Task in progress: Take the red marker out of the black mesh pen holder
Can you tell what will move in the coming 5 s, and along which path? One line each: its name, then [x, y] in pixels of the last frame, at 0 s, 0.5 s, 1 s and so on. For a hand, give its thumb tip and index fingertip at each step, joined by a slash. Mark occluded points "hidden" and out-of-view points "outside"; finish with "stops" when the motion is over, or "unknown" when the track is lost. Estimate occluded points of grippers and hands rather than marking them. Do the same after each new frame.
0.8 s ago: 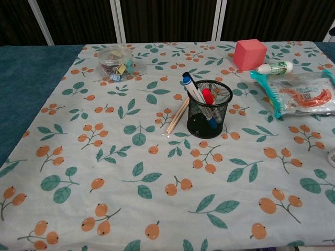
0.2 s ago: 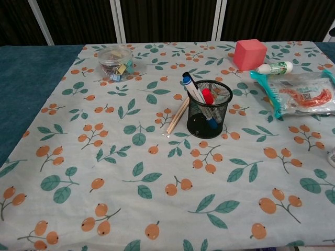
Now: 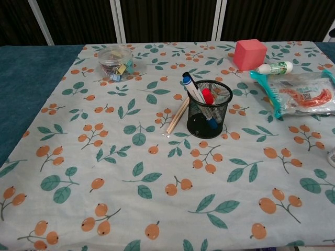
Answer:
five-fingered robot hand: outside [320, 31]/[311, 6] [285, 50]/[271, 25] [254, 71]/[238, 46] [234, 99]/[228, 78] [218, 93]/[216, 83] [211, 102]/[209, 93] [210, 102]/[210, 94] [208, 101]/[209, 94] [206, 99]/[209, 94] [205, 98]/[210, 93]

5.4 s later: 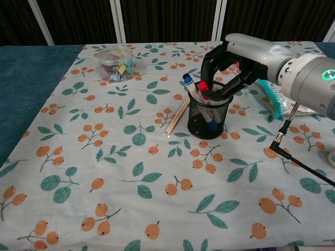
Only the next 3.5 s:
red-capped white marker: [209, 101] [218, 76] [255, 44] [306, 67] [319, 101] [310, 116] [296, 129] [295, 130]
five-fingered robot hand: [203, 93]/[208, 88] [216, 63]/[222, 57] [260, 26]/[268, 18] [312, 49]/[317, 42] [321, 87]/[325, 81] [319, 100]/[316, 87] [315, 109]/[302, 87] [307, 90]/[277, 35]

